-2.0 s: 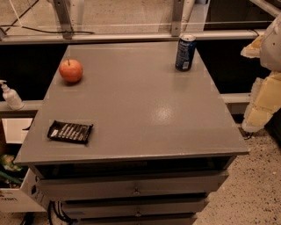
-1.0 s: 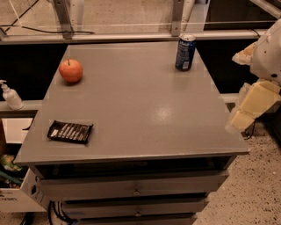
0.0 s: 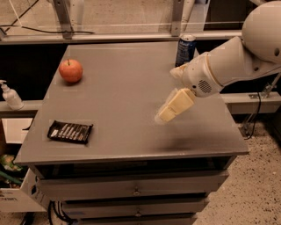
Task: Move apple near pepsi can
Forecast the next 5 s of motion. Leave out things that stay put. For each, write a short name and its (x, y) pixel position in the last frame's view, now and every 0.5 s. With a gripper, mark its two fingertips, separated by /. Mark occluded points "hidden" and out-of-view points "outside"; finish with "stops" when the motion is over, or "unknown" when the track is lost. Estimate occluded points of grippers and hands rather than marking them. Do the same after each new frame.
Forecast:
robot gripper: (159, 120)/(171, 72) (147, 115)/(161, 68) (135, 109)/(150, 64) (119, 101)/(136, 58) (97, 93)/(117, 55) (76, 89)/(101, 54) (61, 85)/(89, 54) (57, 85)/(85, 56) (56, 81)/(76, 60) (58, 77)/(71, 63) (65, 76)/(78, 63)

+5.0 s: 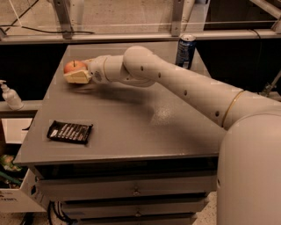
red apple: (76, 72) (94, 78) (111, 82) (122, 85) (122, 86) (118, 83) (110, 74) (111, 63) (112, 52) (140, 49) (161, 51)
robot gripper: (65, 76)/(78, 63) (83, 82)/(96, 69) (99, 88)/(114, 74) (110, 91)/(126, 78) (110, 92)/(126, 78) (106, 89)/(121, 75) (98, 81)/(114, 66) (99, 71)/(116, 55) (99, 60)/(118, 44) (126, 57)/(146, 42) (147, 59)/(168, 44)

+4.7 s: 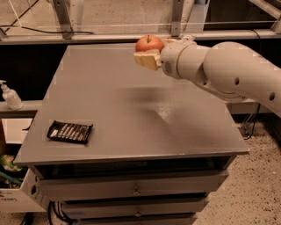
red apple: (150, 48) (167, 53) (178, 59) (182, 64) (179, 63) (178, 61) (182, 60) (188, 61) (189, 64) (190, 66) (191, 67)
robot gripper: (135, 56)/(155, 41) (153, 60)/(174, 46) (163, 65)/(184, 52) (167, 69)/(188, 57) (165, 68)/(186, 56) (164, 67)/(185, 54) (169, 65)/(189, 53) (174, 66)/(195, 54) (176, 69)/(197, 57) (176, 71)/(197, 59) (172, 75)/(206, 58)

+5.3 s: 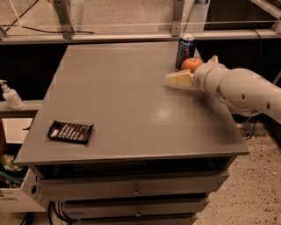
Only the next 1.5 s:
robot gripper: (168, 78)/(215, 57) (170, 76)/(218, 55) (180, 79)/(230, 54) (188, 82)/(239, 54)

